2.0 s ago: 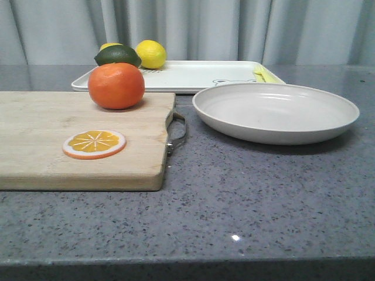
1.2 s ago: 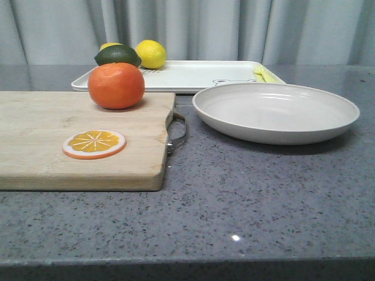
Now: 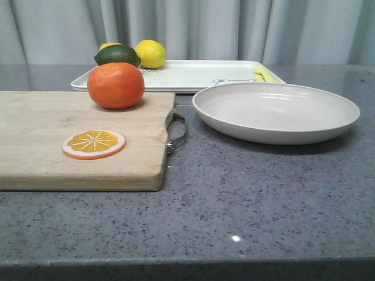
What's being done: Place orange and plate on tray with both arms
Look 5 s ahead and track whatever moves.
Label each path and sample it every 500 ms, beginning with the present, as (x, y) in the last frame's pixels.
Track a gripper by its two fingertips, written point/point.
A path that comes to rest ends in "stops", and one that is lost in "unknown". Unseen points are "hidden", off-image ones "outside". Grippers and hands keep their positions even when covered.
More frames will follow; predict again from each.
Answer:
orange: (116, 86) (116, 86) (116, 86) (116, 86) (116, 86) (116, 86) (116, 86) (115, 86) (191, 84) (267, 81) (265, 94)
robot's left gripper: outside outside outside outside (53, 10)/outside (98, 46)/(137, 38) (101, 73)/(139, 66) (103, 86)/(135, 81) (165, 56)/(197, 50) (253, 78)/(290, 76) (251, 91)/(291, 90)

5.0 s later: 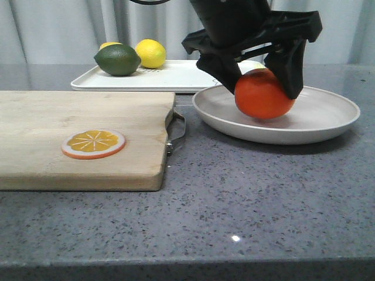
orange: (265, 94) (267, 101) (267, 101) (267, 101) (267, 101) (267, 101) (267, 101) (267, 101) (267, 101) (265, 100) (256, 73)
white round plate: (276, 113) (276, 113) (276, 113) (276, 113) (276, 113) (276, 113) (276, 113) (276, 113) (276, 113) (274, 112) (266, 87)
robot's left gripper: (251, 91)/(291, 90) (250, 90)/(292, 90) (245, 14)/(280, 6) outside outside outside outside stops
robot's right gripper: outside outside outside outside outside outside (372, 48)/outside (330, 83)/(355, 88) (327, 101)/(348, 105) (336, 102)/(339, 103) (341, 88)/(343, 89)

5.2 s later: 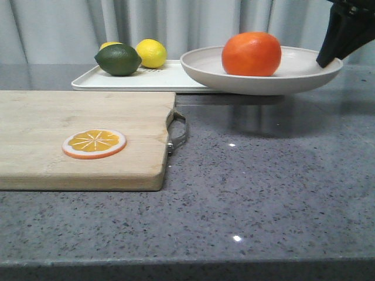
orange: (251, 55) (228, 44) (211, 46) (199, 55) (194, 61) (192, 64) stops
white round plate: (261, 70) (235, 56) (217, 56) (204, 61) (201, 69) (201, 71) stops
robot's right gripper: (329, 65)/(332, 66) (294, 51)/(296, 52) (270, 56)/(272, 57) (254, 63)/(256, 64) (253, 62)/(256, 63) (251, 61)/(263, 66) (275, 34)/(275, 34) outside outside outside outside

